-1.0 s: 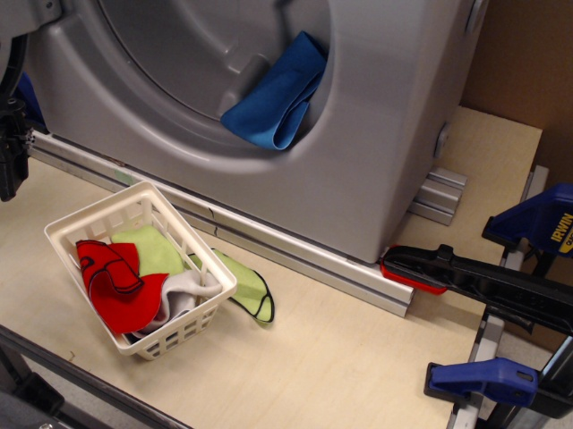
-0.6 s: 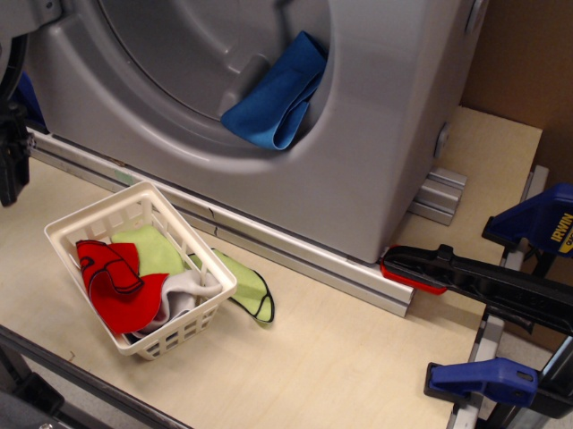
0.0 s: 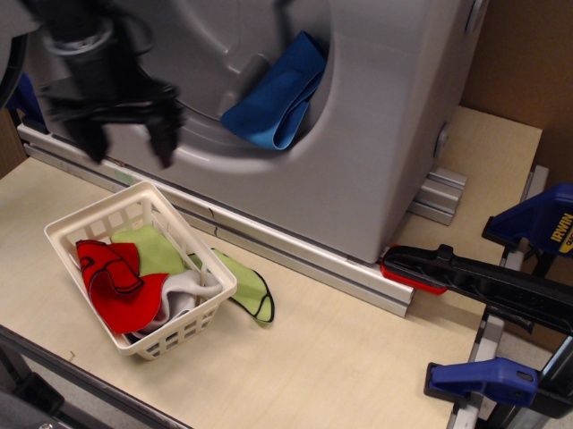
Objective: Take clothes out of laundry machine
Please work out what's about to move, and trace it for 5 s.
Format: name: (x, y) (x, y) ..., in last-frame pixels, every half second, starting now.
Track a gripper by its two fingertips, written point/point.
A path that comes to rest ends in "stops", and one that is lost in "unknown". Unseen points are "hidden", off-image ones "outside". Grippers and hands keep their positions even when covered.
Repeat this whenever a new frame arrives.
blue cloth: (278, 97) (278, 97) (273, 98) (264, 100) (257, 100) (192, 127) (150, 190) (129, 226) (123, 240) (129, 232) (129, 232)
black robot gripper: (98, 162)/(167, 166) (193, 130)/(254, 119) (252, 117)/(309, 95) (244, 123)/(290, 102) (240, 117)/(257, 110) (174, 135)/(189, 130) (136, 198)/(150, 195) (101, 244)/(121, 240) (80, 261)/(113, 258) (55, 217)/(126, 207) (57, 177)/(130, 167)

